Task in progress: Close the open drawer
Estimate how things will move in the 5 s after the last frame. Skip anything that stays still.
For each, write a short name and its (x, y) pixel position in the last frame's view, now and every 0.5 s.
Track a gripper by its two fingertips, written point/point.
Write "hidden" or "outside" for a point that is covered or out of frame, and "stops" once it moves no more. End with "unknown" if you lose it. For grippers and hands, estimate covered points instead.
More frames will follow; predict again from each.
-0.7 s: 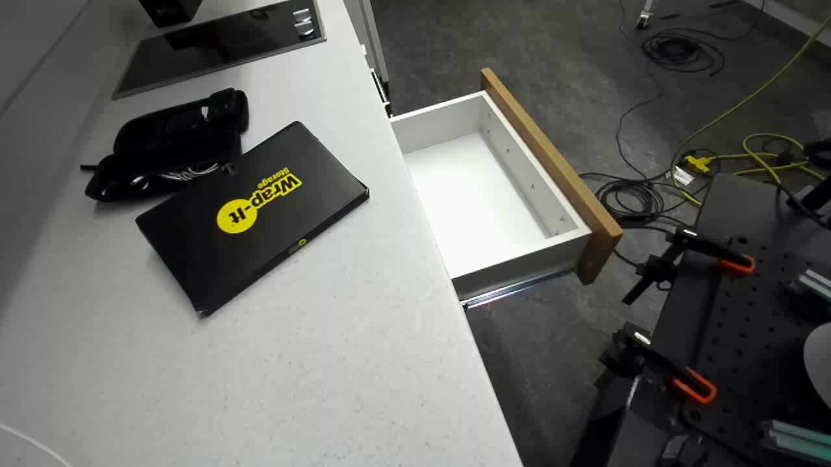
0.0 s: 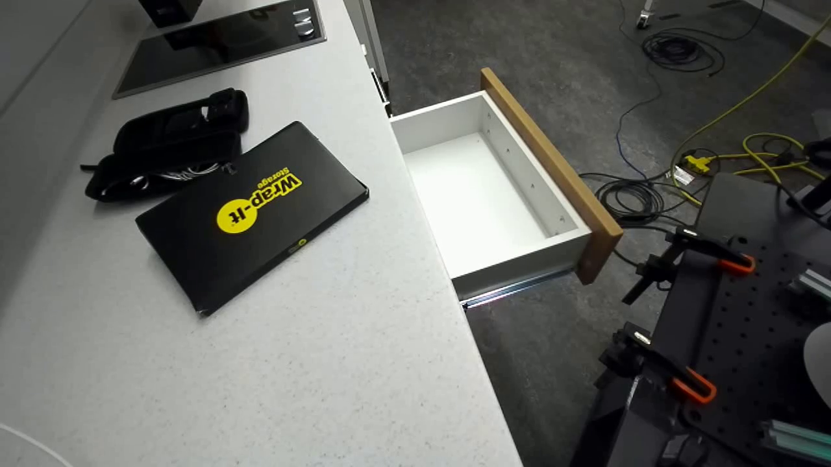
white drawer with wooden front: (495, 191) (495, 191) (495, 191) (495, 191) (494, 191) (491, 192) (460, 202) (428, 212) (411, 217) (404, 219) hidden
black robot gripper: outside outside (594, 110)/(635, 84) (582, 130)/(627, 103) (575, 150)/(624, 126) (552, 160)/(601, 140) (524, 171)/(571, 152) (497, 182)/(540, 164) (484, 191)/(526, 173) (478, 196)/(520, 177) (441, 215)/(483, 199)

